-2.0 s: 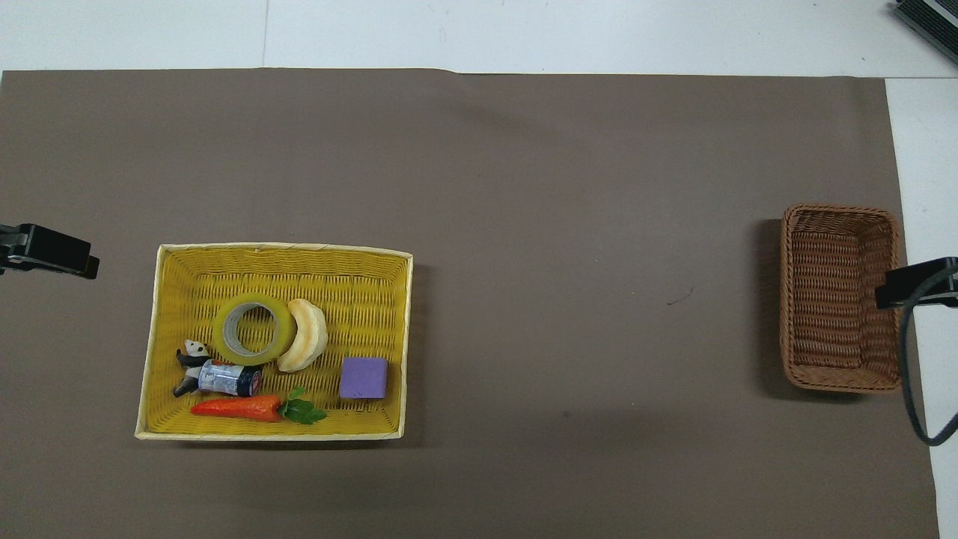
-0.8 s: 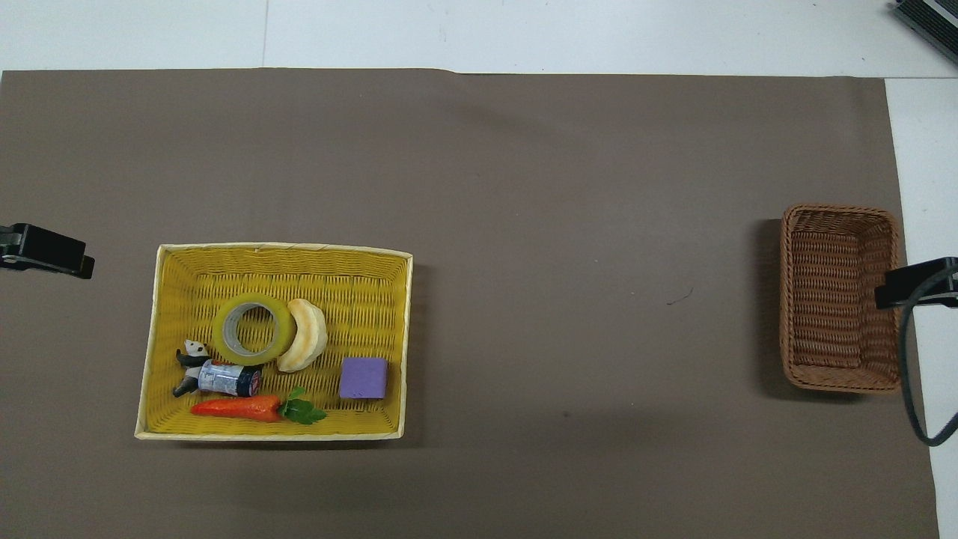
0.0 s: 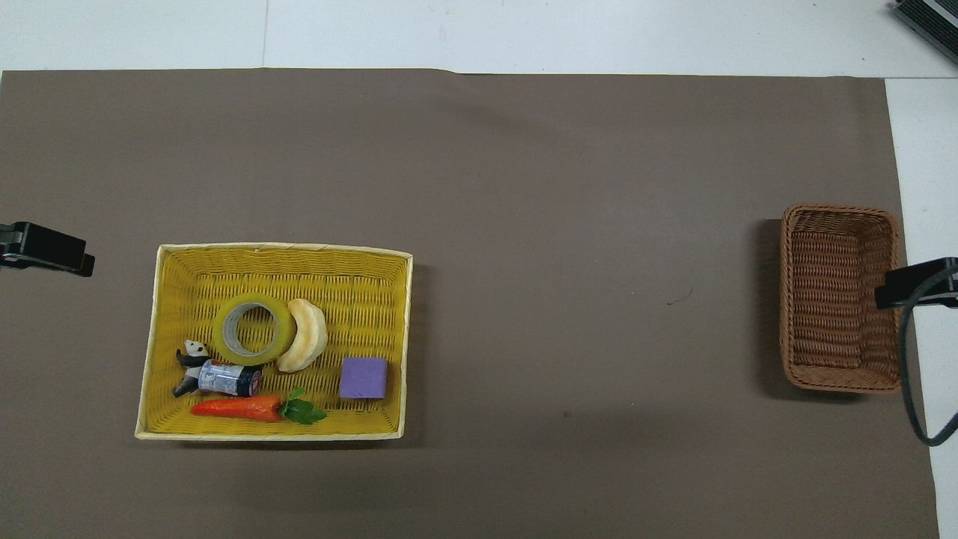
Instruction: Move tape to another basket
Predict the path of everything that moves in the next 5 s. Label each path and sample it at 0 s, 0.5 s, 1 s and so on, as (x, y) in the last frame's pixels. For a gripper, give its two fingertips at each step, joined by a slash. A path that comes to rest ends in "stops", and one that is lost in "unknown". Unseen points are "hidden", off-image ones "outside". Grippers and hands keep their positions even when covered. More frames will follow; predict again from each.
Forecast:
yellow tape roll: (253, 328) (253, 328) (253, 328) (253, 328) (253, 328) (253, 328) (248, 324) (217, 295) (231, 283) (355, 294) (424, 305)
robot's left gripper: (83, 264)/outside (94, 264)/(11, 262) (138, 269)/(64, 267) (191, 303)/(127, 301) (237, 325)/(181, 323) (248, 330)/(220, 329) (232, 327)/(219, 327) (192, 295)/(177, 296) (232, 274)/(218, 276) (345, 293)/(330, 296) (428, 318)/(413, 320)
robot's right gripper: outside/(884, 298) outside/(884, 298) outside/(884, 298) outside/(884, 298) outside/(884, 298) outside/(884, 298) outside/(884, 298) outside/(884, 298) outside/(884, 298) (925, 291)/(841, 293) (721, 290)/(664, 292)

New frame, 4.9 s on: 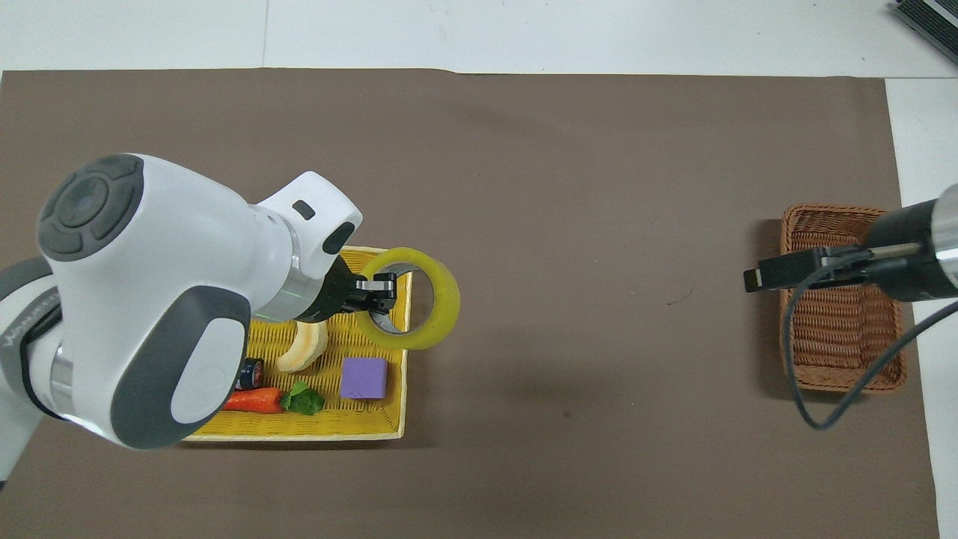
yellow tape roll: (407, 298) (497, 338) (565, 356) (597, 343) (593, 342) (594, 340) (606, 332) (735, 322) (825, 303) (875, 294) (865, 304)
robot's left gripper: (411, 311)/(396, 313) (491, 356)/(475, 356) (539, 351)/(523, 351) (568, 337)/(552, 338) (566, 337)/(550, 338) (574, 329)/(542, 331) (568, 325)/(496, 334) (407, 272)/(344, 287) (262, 253)/(194, 259) (142, 255)/(62, 253) (138, 246)/(58, 244)
robot's right gripper: (748, 283)/(688, 286) (640, 297)/(591, 284) (628, 316)/(584, 307) (651, 325)/(616, 316) (635, 327)/(611, 322) (633, 331)/(610, 321) (651, 333)/(627, 323) (773, 334)/(755, 325) (880, 304)/(865, 292) (907, 308)/(897, 299) (891, 323)/(883, 316)

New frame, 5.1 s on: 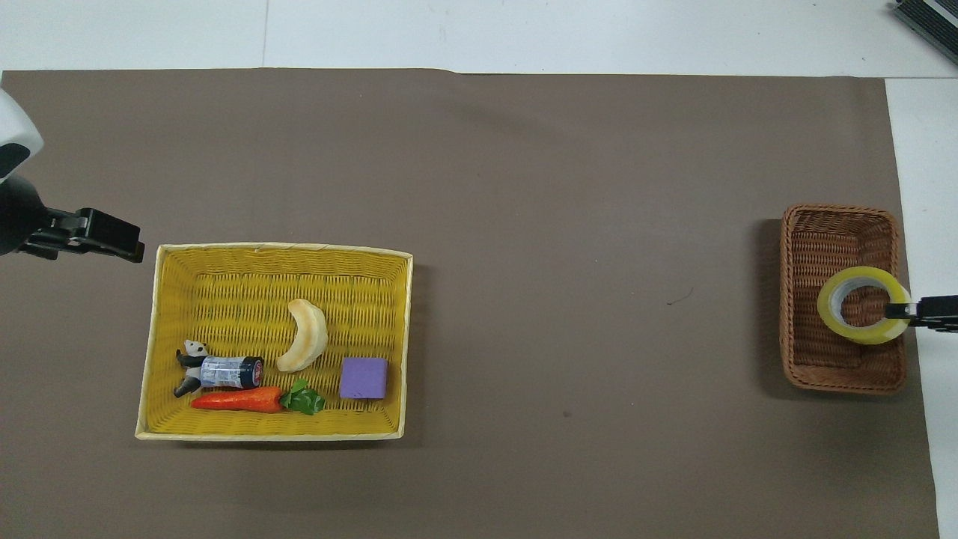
yellow tape roll: (865, 304) (859, 290) (835, 289) stops
robot's left gripper: (138, 248)/(58, 246) (137, 249)/(57, 247) (128, 249)/(47, 248) (125, 248)/(45, 248) (118, 248)/(38, 248) (117, 248)/(36, 248) (111, 249)/(29, 249) (111, 249)/(29, 249) (111, 249)/(29, 249) (109, 248)/(26, 248) (100, 249)/(15, 250)
robot's right gripper: (891, 321)/(884, 314) (881, 307)/(877, 298) (866, 309)/(856, 298) (897, 282)/(873, 276) (902, 218)/(843, 222) (859, 224)/(783, 216) outside/(881, 245) outside/(890, 273) outside/(881, 278) (938, 304)/(844, 287) outside/(882, 283)

